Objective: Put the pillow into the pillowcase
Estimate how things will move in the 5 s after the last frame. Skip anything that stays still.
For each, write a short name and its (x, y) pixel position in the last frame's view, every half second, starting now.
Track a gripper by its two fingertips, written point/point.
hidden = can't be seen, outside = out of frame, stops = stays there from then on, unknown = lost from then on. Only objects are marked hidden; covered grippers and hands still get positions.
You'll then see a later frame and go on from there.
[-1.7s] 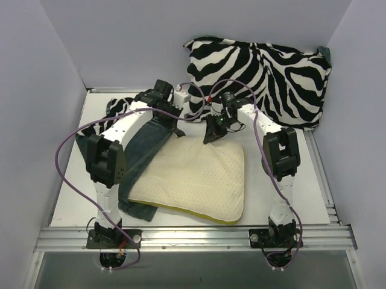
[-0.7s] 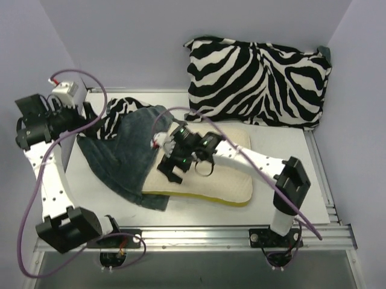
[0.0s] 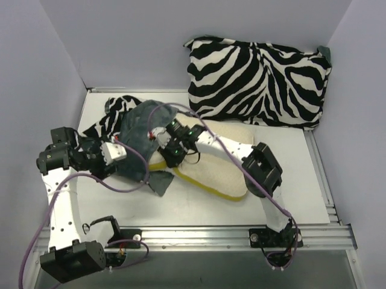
cream pillow with yellow edge: (203, 156) (204, 156) (202, 156) (192, 156) (199, 158) (208, 156) (211, 158) (210, 159) (204, 162) stops
grey and zebra-striped pillowcase: (130, 141) (128, 139) (127, 137) (126, 132) (128, 132) (131, 134) (131, 134) (132, 135) (134, 138) (136, 144) (136, 148)
robot's left gripper: (110, 153)/(117, 172) (152, 192)/(140, 212) (157, 184)/(148, 197) (187, 187)/(187, 187) (193, 186)/(183, 206) (159, 188)/(144, 204) (165, 178)/(151, 190) (174, 175)/(174, 175) (190, 193)/(190, 193) (166, 131)/(172, 155) (147, 154)/(159, 162)
robot's right gripper: (169, 167)/(169, 166) (170, 166)/(171, 165) (170, 166)/(171, 165) (158, 160)/(159, 159) (165, 172)/(166, 171) (175, 157)/(175, 156) (177, 165)/(178, 164) (176, 165)/(176, 164) (166, 165)/(167, 164) (165, 170)/(171, 169) (184, 149)/(188, 149)

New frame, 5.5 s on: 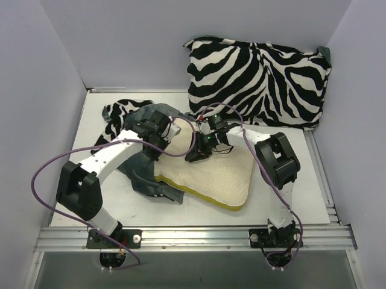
cream pillow with yellow edge: (205, 164) (207, 165) (207, 164) (208, 164) (208, 165) (206, 168) (205, 170) (204, 170) (204, 170) (205, 171) (204, 177)
grey and zebra-striped pillowcase: (136, 148) (145, 152) (144, 155) (143, 156) (144, 156) (138, 157) (138, 157) (138, 157) (138, 156) (140, 158) (141, 161)
robot's left gripper: (155, 159)/(155, 160) (192, 164)/(192, 164) (170, 134)/(180, 143) (172, 120)/(183, 126) (186, 122)/(186, 122) (204, 129)/(205, 129) (171, 115)/(182, 120) (170, 117)/(180, 123) (172, 117)/(172, 117) (199, 133)/(199, 133) (193, 132)/(193, 132)
robot's right gripper: (186, 160)/(188, 161) (185, 162)/(187, 163) (191, 137)/(201, 139) (205, 132)/(215, 130) (209, 136)/(209, 136) (208, 139)/(208, 139) (209, 142)/(209, 142) (209, 142)/(209, 142) (209, 142)/(209, 142) (207, 138)/(207, 138) (205, 140)/(205, 140)

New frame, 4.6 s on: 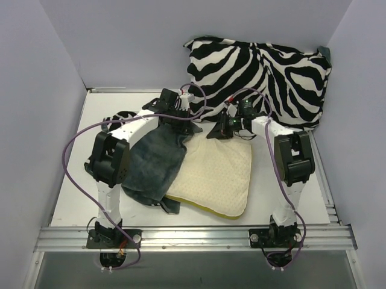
cream pillow with yellow edge: (205, 171) (203, 179) (203, 181) (203, 183) (203, 181) (197, 174) (195, 174) (195, 174) (195, 173) (194, 162) (193, 147)
grey and zebra-striped pillowcase: (141, 159) (141, 161) (142, 163) (142, 164) (141, 164) (134, 160) (134, 159) (133, 158) (133, 158) (131, 150) (127, 137)
robot's left gripper: (194, 134)/(194, 134) (200, 142)/(200, 142) (181, 129)/(191, 135) (159, 144)/(164, 149) (196, 146)/(196, 147) (151, 143)/(159, 149) (166, 181)/(166, 181) (170, 145)/(177, 153) (96, 132)/(112, 131) (113, 134)/(124, 150) (135, 187)/(128, 209)
robot's right gripper: (207, 138)/(207, 138) (204, 143)/(204, 143) (211, 146)/(218, 146) (224, 173)/(235, 174) (218, 161)/(218, 161) (215, 157)/(224, 158) (213, 176)/(213, 176) (206, 170)/(219, 168) (177, 213)/(182, 191) (177, 171)/(177, 170) (172, 155)/(173, 154)

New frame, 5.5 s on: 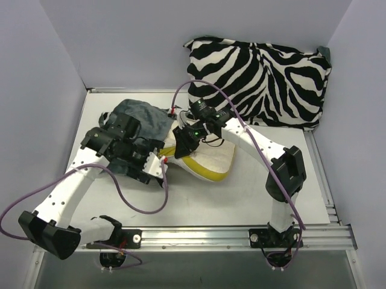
cream pillow with yellow edge: (195, 149) (196, 145) (196, 146) (197, 155) (198, 175) (198, 175) (195, 180) (193, 185) (190, 188) (189, 191) (190, 193)
grey and zebra-striped pillowcase: (128, 138) (128, 138) (128, 138) (136, 149) (139, 164) (139, 167) (139, 168) (137, 170) (136, 170) (140, 168) (140, 168)
robot's left gripper: (159, 153)/(150, 175) (169, 176)/(155, 194) (164, 180)/(164, 180) (197, 189)/(197, 189) (202, 160)/(199, 181) (160, 119)/(172, 133) (176, 107)/(187, 113) (176, 115)/(188, 123) (187, 138)/(187, 138) (220, 148)/(220, 148) (179, 107)/(188, 114)
robot's right gripper: (176, 157)/(176, 156) (177, 153)/(178, 152) (177, 153)/(177, 153) (174, 160)/(174, 160) (175, 192)/(179, 191) (198, 123)/(212, 118) (205, 156)/(206, 155) (202, 161)/(203, 160) (201, 162)/(201, 160) (198, 166)/(197, 165) (194, 164)/(200, 144)

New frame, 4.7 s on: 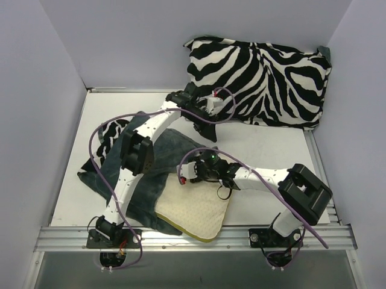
cream pillow with yellow edge: (189, 192) (191, 194) (192, 195) (192, 195) (192, 195) (192, 195) (189, 184) (186, 163) (187, 157) (194, 163) (201, 169)
grey and zebra-striped pillowcase: (141, 168) (140, 168) (139, 168) (139, 168) (139, 168) (139, 168) (144, 169) (152, 170) (157, 171) (159, 170) (159, 153)
robot's left gripper: (211, 134)/(217, 141) (169, 107)/(177, 119) (217, 165)/(207, 183) (222, 182)/(209, 199) (212, 168)/(223, 188) (220, 182)/(237, 198) (218, 197)/(219, 198) (214, 149)/(214, 149) (209, 146)/(208, 147) (207, 153)/(207, 153) (217, 172)/(218, 173)
robot's right gripper: (197, 169)/(197, 161) (214, 132)/(228, 121) (226, 145)/(239, 147) (235, 149)/(248, 152) (247, 146)/(260, 152) (258, 142)/(269, 151) (256, 149)/(267, 158) (236, 165)/(245, 172) (203, 157)/(212, 165) (221, 155)/(221, 155) (231, 166)/(231, 166)

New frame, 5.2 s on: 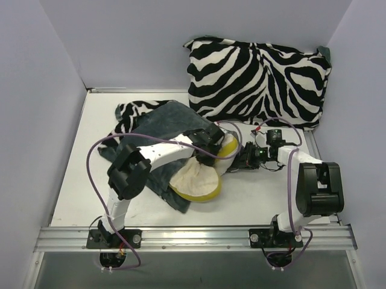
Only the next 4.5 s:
cream pillow with yellow edge: (198, 165) (194, 166) (191, 156) (197, 165) (199, 168) (199, 169) (203, 172) (211, 179) (211, 180) (210, 182)
grey and zebra-striped pillowcase: (158, 147) (165, 136) (167, 139) (162, 137) (160, 137) (160, 137) (169, 142) (163, 158) (161, 159) (159, 161)
robot's left gripper: (206, 164)/(208, 164) (189, 157)/(190, 158) (185, 140)/(198, 152) (214, 146)/(221, 161) (172, 141)/(180, 153) (183, 145)/(185, 148) (221, 163)/(221, 163) (192, 152)/(199, 160) (177, 184)/(183, 194) (218, 176)/(218, 178)
robot's right gripper: (233, 167)/(233, 168) (230, 165)/(230, 166) (231, 161)/(231, 161) (230, 159)/(230, 159) (230, 160)/(231, 160) (231, 161)/(231, 161) (228, 157)/(228, 157) (228, 156)/(228, 156) (229, 157)/(229, 157) (228, 161)/(228, 161)

